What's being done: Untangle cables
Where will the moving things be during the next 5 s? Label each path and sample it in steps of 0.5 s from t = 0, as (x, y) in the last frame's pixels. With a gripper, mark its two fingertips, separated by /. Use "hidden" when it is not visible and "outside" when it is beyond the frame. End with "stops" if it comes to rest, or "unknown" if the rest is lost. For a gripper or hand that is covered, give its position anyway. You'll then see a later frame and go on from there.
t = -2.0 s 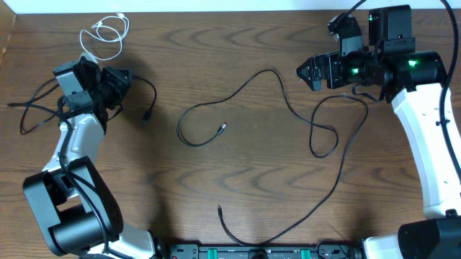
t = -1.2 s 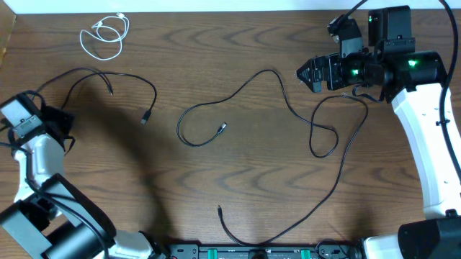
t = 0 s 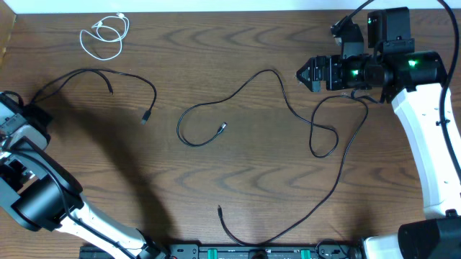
robot's left gripper: (29, 119)/(30, 118) (21, 125)/(25, 121) outside/(15, 118) (24, 142)/(35, 117) (33, 124)/(33, 123) (16, 113)/(17, 112) (0, 128)/(23, 102) (54, 76)/(69, 54) (170, 89)/(203, 85) (151, 104)/(183, 91) (151, 105)/(183, 92)
robot's right gripper: (299, 74)/(331, 71) (298, 74)/(330, 72) (298, 75)/(330, 72) (298, 76)/(330, 74) (298, 79)/(331, 77) (299, 81)/(331, 80) (299, 82)/(331, 81) (298, 78)/(331, 76) (308, 73)/(343, 71) (281, 100)/(307, 90) (274, 107)/(289, 99)

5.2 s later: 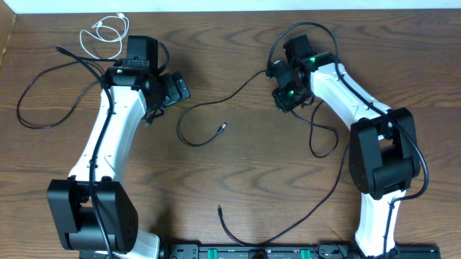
long black cable: (287, 142) (279, 126) (270, 96) (272, 92) (272, 91) (272, 91) (265, 97) (257, 103) (224, 117) (173, 129) (147, 136)
robot's left gripper: (151, 105)/(183, 92) (177, 103)/(206, 94) (209, 95)/(229, 91) (237, 90)/(252, 95) (258, 74)/(271, 79) (261, 72)/(261, 73) (250, 52)/(251, 52) outside (132, 25)/(133, 24) (47, 98)/(48, 97) outside
robot's right gripper: (279, 104)/(282, 102) (273, 55)/(273, 55) outside outside outside outside (344, 6)/(365, 35) (345, 22)/(380, 44) (344, 24)/(380, 45) (344, 21)/(381, 42) (344, 20)/(381, 41)

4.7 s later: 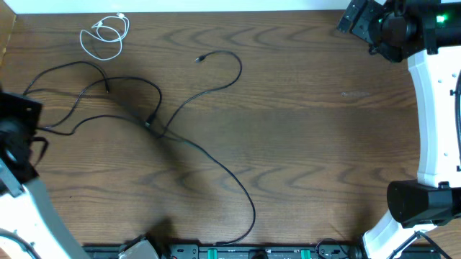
long black cable: (152, 132) (144, 139) (124, 148) (114, 149) (112, 150) (112, 150) (112, 150) (112, 150) (112, 152) (112, 158) (115, 165)
robot's left gripper: (14, 114)/(14, 112) outside outside outside (67, 86)/(86, 65) (155, 76)/(180, 76) (182, 91)/(202, 95) (184, 95)/(204, 102) (194, 112)/(195, 112) (194, 122)/(195, 122) (195, 121)/(196, 121)
robot's right gripper: (344, 20)/(381, 42) (344, 18)/(381, 39) (346, 17)/(383, 38) (346, 18)/(383, 39) (340, 23)/(378, 42) (334, 27)/(373, 44) (334, 27)/(373, 44) (333, 26)/(372, 43) (331, 26)/(369, 43) stops

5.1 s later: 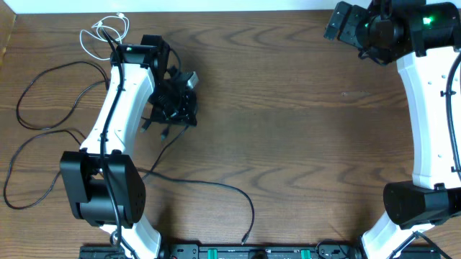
robot's left gripper: (194, 125)/(195, 125) (176, 141)/(189, 139) (198, 127)/(209, 125) (136, 123)/(151, 106) (106, 126)/(116, 106) (102, 129)/(112, 108) stops
robot's right gripper: (330, 27)/(369, 43) (330, 27)/(369, 43) (299, 52)/(337, 53) (253, 125)/(279, 108) (231, 194)/(240, 170) (242, 205)/(247, 192) (246, 209)/(246, 209) (248, 205)/(254, 196) (250, 195)/(259, 183) (252, 189)/(259, 181) (249, 181)/(249, 181)

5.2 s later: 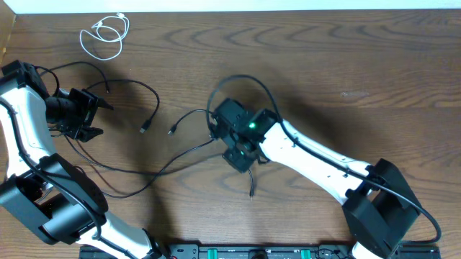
long black cable: (120, 163) (120, 163) (120, 164) (120, 164) (120, 164) (120, 164) (119, 166) (116, 171) (112, 173) (109, 175) (108, 175)
robot's left gripper: (102, 129)/(112, 107) (102, 129)/(112, 107) (84, 129)/(96, 108) (66, 131)/(77, 113) (54, 142)/(67, 122) (49, 150)/(61, 132) (55, 145)/(59, 139) (39, 153)/(39, 152) (19, 163)/(39, 139) outside/(7, 144) outside
robot's right gripper: (237, 157)/(237, 157) (212, 134)/(212, 134) (198, 129)/(214, 112) (200, 136)/(218, 118) (201, 138)/(219, 121) stops

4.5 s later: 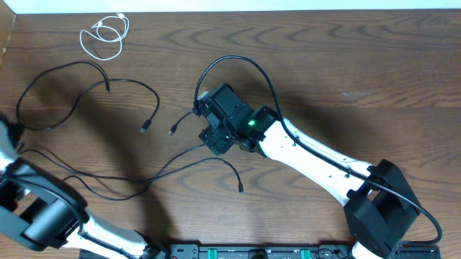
long black cable: (109, 175) (108, 175) (107, 175) (107, 175) (107, 175) (107, 175) (105, 174) (103, 172) (100, 170) stops
robot's left gripper: outside/(7, 144) outside (23, 252)/(24, 223) (22, 237)/(21, 224) (24, 239)/(23, 223) (27, 237)/(25, 222) (26, 231)/(26, 230) (13, 224)/(13, 223) outside outside outside/(0, 114)
robot's right gripper: (204, 140)/(220, 123) (204, 140)/(220, 123) (204, 140)/(220, 123) (203, 139)/(220, 123) (203, 139)/(219, 122) (203, 139)/(219, 122) (203, 139)/(219, 122) (204, 140)/(220, 123) (204, 140)/(220, 124) (204, 140)/(220, 123) (213, 125)/(242, 108)

